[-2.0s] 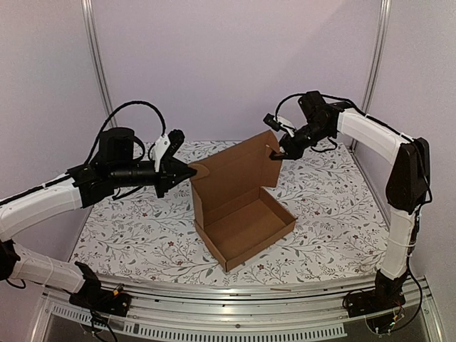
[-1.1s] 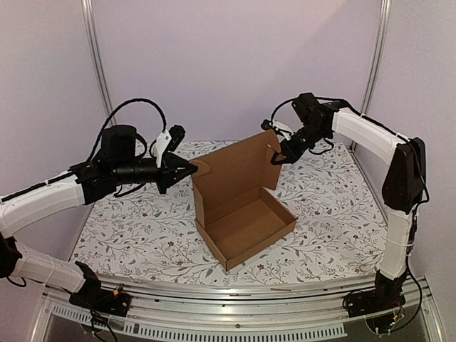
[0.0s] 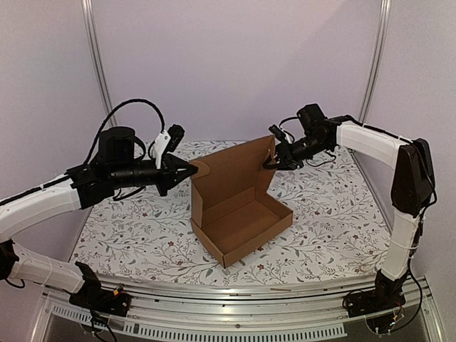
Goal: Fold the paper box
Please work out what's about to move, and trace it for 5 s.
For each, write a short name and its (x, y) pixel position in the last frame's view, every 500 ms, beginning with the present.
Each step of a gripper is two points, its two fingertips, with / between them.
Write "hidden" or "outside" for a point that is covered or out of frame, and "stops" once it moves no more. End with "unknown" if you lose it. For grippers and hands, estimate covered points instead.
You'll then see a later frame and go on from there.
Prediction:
brown cardboard box: (237, 202) (247, 222) (258, 234) (260, 235) (258, 237) (265, 241) (263, 237) (261, 233) (259, 230) stops
robot's left gripper: (197, 169)/(197, 169) (210, 198)/(210, 199) (221, 209)/(221, 210) (223, 209)/(224, 210) (225, 214)/(225, 216) (233, 224)/(233, 225) (224, 209)/(224, 210) (224, 207)/(224, 208) (220, 207)/(221, 208) stops
robot's right gripper: (263, 168)/(267, 169) (275, 191)/(279, 191) (322, 219)/(323, 210) (311, 208)/(316, 201) (294, 224)/(300, 216) (322, 221)/(327, 213) (327, 202)/(332, 192) (280, 272)/(273, 263) (210, 262)/(210, 262) (242, 239)/(242, 239) (212, 275)/(211, 274)

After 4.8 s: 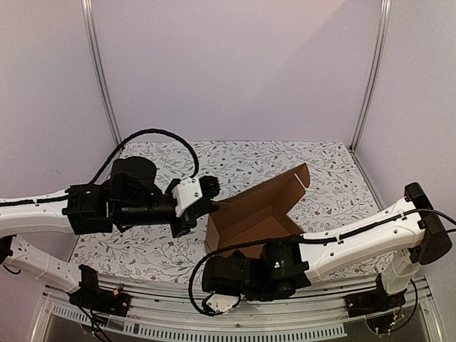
brown cardboard box: (256, 230) (256, 229) (249, 229) (249, 229) (249, 230) (250, 231) (251, 233) (248, 232) (247, 232) (250, 238) (251, 242)
robot's left gripper: (217, 206)/(218, 208) (217, 206)/(217, 207) (214, 218)/(215, 219) (217, 233)/(218, 250) (223, 237)/(225, 275) (223, 225)/(236, 258) (230, 255)/(238, 286) (214, 233)/(228, 266) (214, 235)/(227, 267) (234, 169)/(257, 190) (247, 232)/(262, 256)
robot's right gripper: (231, 269)/(230, 268) (213, 256)/(211, 255) (236, 273)/(231, 269) (297, 274)/(285, 261) (330, 184)/(329, 163) (303, 183)/(305, 180) (297, 205)/(303, 205) (293, 221)/(299, 221) (295, 223)/(301, 222) (311, 210)/(320, 207) (316, 198)/(328, 194)

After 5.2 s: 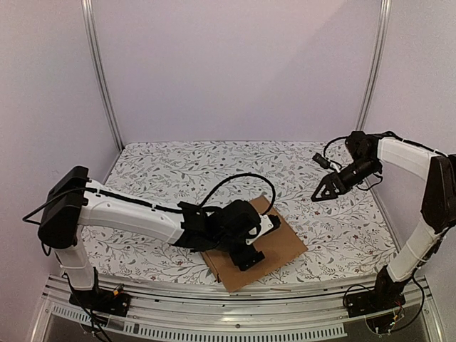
brown cardboard box: (252, 243) (252, 242) (251, 242) (250, 242) (250, 242) (250, 242) (250, 242) (252, 242) (266, 235) (301, 195) (280, 206)
robot's left gripper: (249, 234)/(262, 258) (250, 235)/(263, 259) (233, 220)/(248, 246) (179, 216)/(205, 228) (182, 228)/(209, 236) (187, 238)/(212, 243) (181, 238)/(206, 242) (187, 241)/(211, 246) (204, 215)/(230, 221) (180, 212)/(202, 220) (219, 212)/(244, 228)
robot's right gripper: (312, 200)/(322, 196) (287, 231)/(296, 222) (285, 231)/(293, 227) (299, 208)/(309, 197) (285, 241)/(281, 211) (267, 218)/(268, 197) (278, 213)/(282, 205) (279, 214)/(280, 213) (286, 209)/(287, 210) (293, 217)/(294, 217) (300, 219)/(304, 220)

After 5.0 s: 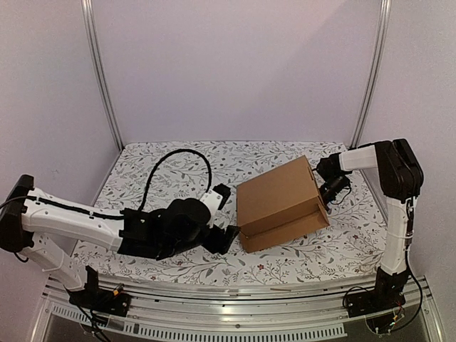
brown cardboard box: (280, 205) (278, 215) (277, 218) (275, 220) (263, 229) (262, 228) (262, 228) (262, 228) (262, 228) (261, 234) (262, 234)
robot's left gripper: (215, 215)/(239, 230) (219, 205)/(244, 219) (223, 218)/(247, 229) (229, 209)/(252, 216) (222, 202)/(243, 209) (199, 197)/(215, 205) (202, 224)/(211, 230) (207, 228)/(212, 232) (209, 228)/(211, 230) (212, 229)/(212, 229) (213, 226)/(213, 226)
robot's right gripper: (299, 219)/(302, 220) (331, 196)/(340, 194) (294, 168)/(302, 161) (289, 194)/(298, 189) (300, 211)/(311, 207) (309, 177)/(318, 163) (292, 208)/(302, 192) (301, 216)/(307, 198) (307, 250)/(299, 230) (301, 250)/(293, 232) (299, 253)/(291, 235)

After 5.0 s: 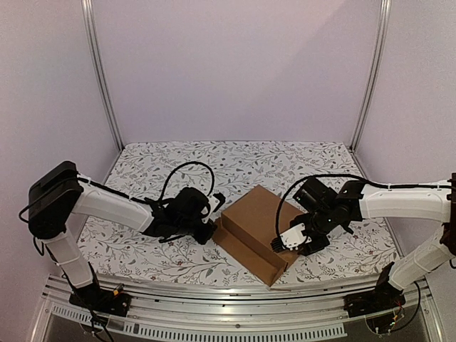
robot's right gripper: (299, 253)/(291, 235) (300, 257)/(291, 240) (300, 276)/(286, 261) (290, 276)/(274, 262) (292, 283)/(278, 272) (295, 281)/(281, 269) (283, 279)/(271, 267) (299, 284)/(287, 273) (297, 271)/(285, 257) (300, 234)/(295, 218) (298, 226)/(298, 206)

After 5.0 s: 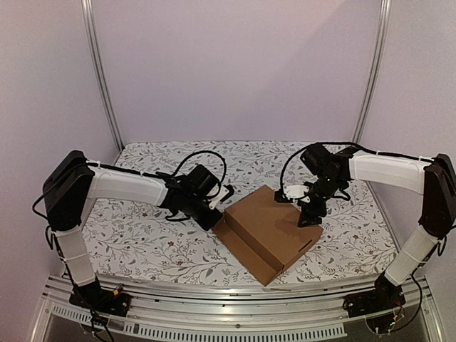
robot's left gripper: (216, 220)/(217, 221) (220, 218)/(220, 218) (222, 218)/(222, 218) (222, 219)/(223, 219) (223, 219)/(223, 219) (223, 219)/(223, 219) (223, 219)/(223, 219) (224, 218)/(224, 218) (224, 218)/(224, 218) (220, 218)/(224, 221) (211, 212)/(218, 217)
robot's right gripper: (299, 226)/(299, 206) (308, 234)/(306, 213) (306, 245)/(300, 221) (293, 267)/(283, 241) (289, 270)/(282, 247) (288, 267)/(282, 246) stops

